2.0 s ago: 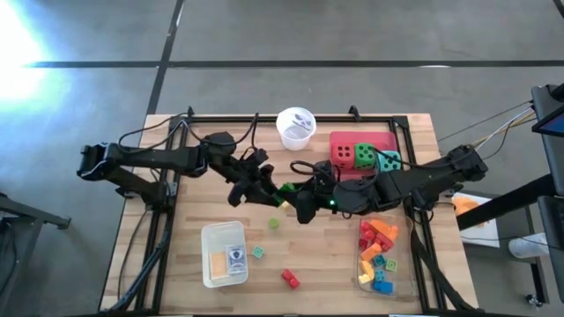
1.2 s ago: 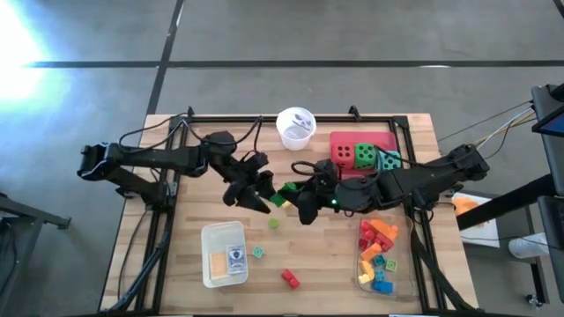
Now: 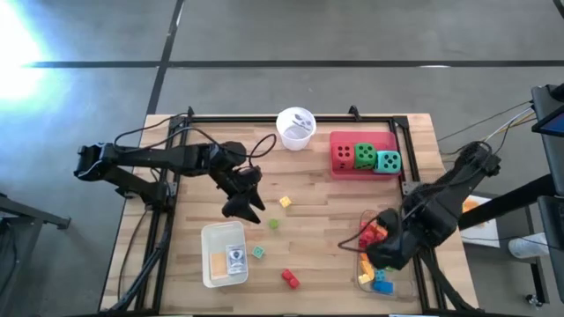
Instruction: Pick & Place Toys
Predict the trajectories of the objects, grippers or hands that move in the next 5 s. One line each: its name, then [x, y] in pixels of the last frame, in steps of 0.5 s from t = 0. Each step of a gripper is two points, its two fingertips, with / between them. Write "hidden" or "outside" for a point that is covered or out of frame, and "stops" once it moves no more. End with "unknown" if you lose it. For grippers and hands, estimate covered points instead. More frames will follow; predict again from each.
robot's left gripper: [264, 211]/[259, 223] [265, 210]/[260, 223] [265, 210]/[260, 223] [266, 210]/[260, 223] [266, 209]/[260, 222] [266, 209]/[261, 222] [267, 202]/[265, 217] [264, 200]/[267, 217] [266, 210]/[270, 229] [271, 212]/[273, 233] [273, 212]/[276, 232]
robot's right gripper: [387, 256]/[396, 252] [385, 269]/[394, 264] [379, 265]/[388, 261] [380, 259]/[388, 256] [376, 261]/[384, 257] [373, 262]/[385, 257] [369, 268]/[388, 259] [371, 273]/[390, 263] [371, 262]/[391, 252] stops

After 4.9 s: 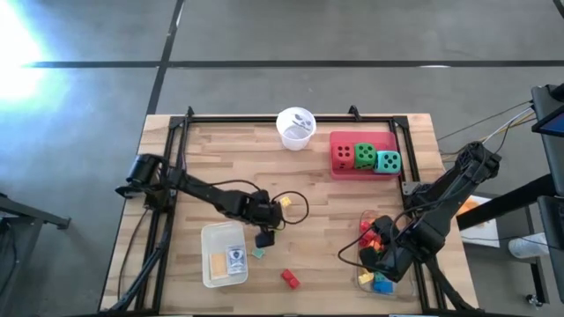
lime green toy block: hidden hidden hidden hidden hidden [285, 211] [287, 201] [289, 190] [288, 188] [287, 188] [287, 195]
robot's left gripper: [272, 212]/[275, 233] [274, 210]/[277, 231] [274, 216]/[276, 231] [275, 220]/[276, 228] [279, 226]/[279, 234] [292, 209]/[290, 212] [296, 192]/[293, 193] [295, 193]/[292, 193] [294, 194]/[291, 195] [294, 195]/[289, 196] [295, 198]/[282, 202]
robot's right gripper: [370, 258]/[390, 248] [369, 257]/[389, 248] [368, 257]/[388, 247] [367, 258]/[387, 249] [332, 251]/[345, 236] [309, 212]/[321, 185] [298, 205]/[312, 177] [278, 202]/[293, 174] [278, 193]/[286, 178] [280, 189]/[283, 183] [279, 193]/[282, 187]

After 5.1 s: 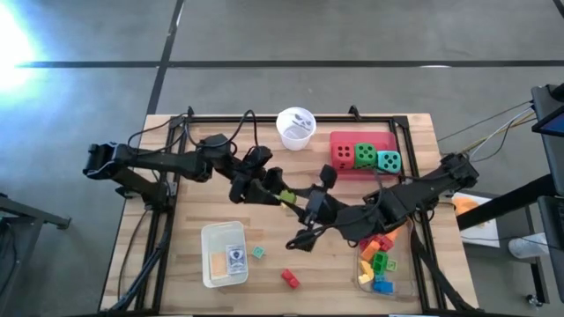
lime green toy block: [287, 196] [323, 231] [359, 251] hidden hidden hidden hidden hidden hidden hidden hidden
robot's left gripper: [295, 198]/[281, 205] [290, 203]/[283, 214] [282, 195]/[282, 208] [279, 193]/[281, 207] [277, 194]/[279, 208] [277, 193]/[280, 207] [277, 193]/[280, 207] [277, 193]/[279, 207] [274, 188]/[280, 203] stops
robot's right gripper: [281, 198]/[284, 191] [317, 240]/[317, 234] [362, 259]/[364, 254] [372, 275]/[375, 271] [368, 275]/[370, 271] [369, 269]/[372, 265] [369, 269]/[371, 265] [367, 275]/[376, 265] [368, 280]/[380, 266] [362, 269]/[374, 253] [357, 263]/[370, 248]

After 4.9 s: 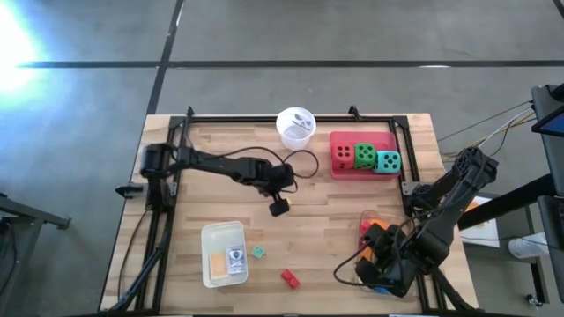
yellow toy block: [285, 202] hidden [285, 202] hidden hidden hidden [312, 206] [312, 203] [311, 199] [311, 195] [316, 210]
robot's left gripper: [278, 187]/[285, 206] [282, 186]/[288, 206] [281, 191]/[288, 211] [285, 197]/[289, 209] [285, 205]/[287, 211] [287, 216]/[289, 222] [314, 214]/[314, 217] [315, 206]/[313, 207] [316, 202]/[312, 202] stops
robot's right gripper: [357, 263]/[370, 248] [357, 262]/[370, 247] [355, 260]/[369, 245] [353, 257]/[367, 243] [348, 252]/[362, 239] [338, 250]/[351, 235] [323, 233]/[335, 214] [304, 214]/[317, 189] [301, 205]/[316, 181] [303, 199]/[312, 185] [305, 197]/[310, 188]

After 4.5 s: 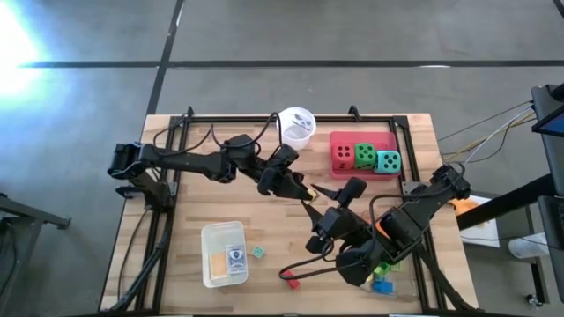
yellow toy block: [311, 195] [316, 210] [321, 225] [340, 247] hidden hidden hidden hidden hidden [383, 234] [383, 236]
robot's left gripper: [315, 200]/[312, 200] [317, 201]/[310, 201] [309, 213]/[295, 218] [273, 210]/[267, 228] [268, 203]/[263, 222] [268, 197]/[265, 218] stops
robot's right gripper: [303, 199]/[312, 185] [305, 197]/[310, 188] [305, 207]/[309, 198] [334, 259]/[335, 250] [384, 260]/[388, 253] [392, 236]/[399, 233] [382, 236]/[388, 233] [382, 234]/[388, 231] [379, 237]/[385, 234] [377, 240]/[388, 234] [373, 247]/[389, 237]

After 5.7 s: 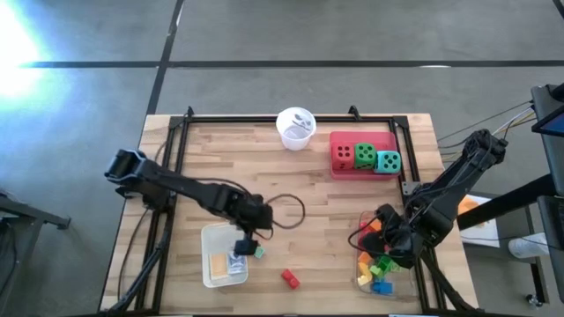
teal toy block: [257, 252] [257, 252] [257, 252] [257, 252] hidden hidden hidden hidden [273, 222] [285, 200] [285, 196]
translucent container holding card decks: [224, 254] [220, 255] [216, 256] stops
robot's left gripper: [262, 222]/[259, 245] [256, 232]/[250, 255] [254, 227]/[253, 251] [247, 231]/[242, 254] [262, 240]/[252, 262] [261, 244]/[252, 261] [262, 249]/[256, 259] [261, 246]/[257, 254] [276, 221]/[274, 229] [288, 202]/[285, 206] [286, 203]/[281, 206]
robot's right gripper: [360, 243]/[375, 234] [359, 242]/[374, 234] [357, 240]/[372, 233] [356, 241]/[371, 235] [356, 242]/[370, 235] [354, 243]/[369, 237] [349, 239]/[362, 235] [335, 246]/[345, 238] [318, 233]/[325, 207] [292, 220]/[303, 191] [273, 216]/[286, 188]

